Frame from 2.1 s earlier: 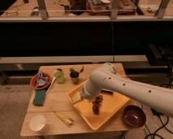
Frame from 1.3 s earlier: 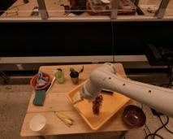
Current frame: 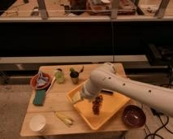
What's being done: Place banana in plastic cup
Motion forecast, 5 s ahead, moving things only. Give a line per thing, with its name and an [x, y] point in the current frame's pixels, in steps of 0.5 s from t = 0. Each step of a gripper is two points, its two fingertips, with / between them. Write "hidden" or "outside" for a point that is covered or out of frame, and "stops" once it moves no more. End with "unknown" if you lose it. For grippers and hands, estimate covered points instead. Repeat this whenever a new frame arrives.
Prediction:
robot's right gripper: [88, 101]/[72, 103] [78, 95]/[62, 102] [75, 99]/[60, 107] [72, 101]/[57, 111] [67, 107]/[51, 119] [68, 109]/[53, 119] [68, 107]/[54, 117] [67, 107]/[53, 118] [66, 109]/[53, 120] [65, 110]/[52, 121] [64, 111]/[51, 123]

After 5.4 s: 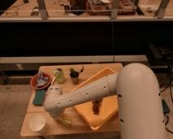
yellow banana: [63, 120] [64, 121] [67, 113] [67, 102] [66, 87] [66, 72] [65, 68] [64, 65] [61, 67] [59, 71] [58, 74]
robot's right gripper: [60, 114]/[54, 120] [59, 115]/[58, 116] [62, 107]/[60, 108] [62, 94]/[61, 95] [65, 75]/[63, 76] [63, 66]/[62, 66] [63, 66]/[62, 66] [59, 61]/[58, 61] [58, 63]/[57, 64] [54, 67]/[53, 68] [54, 70]/[53, 71]

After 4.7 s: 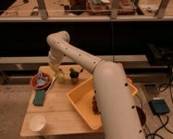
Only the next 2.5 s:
yellow banana: [58, 73] [58, 75] [59, 75] [60, 76] [60, 77] [61, 77]
robot's right gripper: [54, 68]/[53, 69] [54, 72]/[53, 72] [57, 71]/[53, 73] [62, 69]/[49, 74] [63, 68]/[49, 74] [63, 67]/[48, 72]

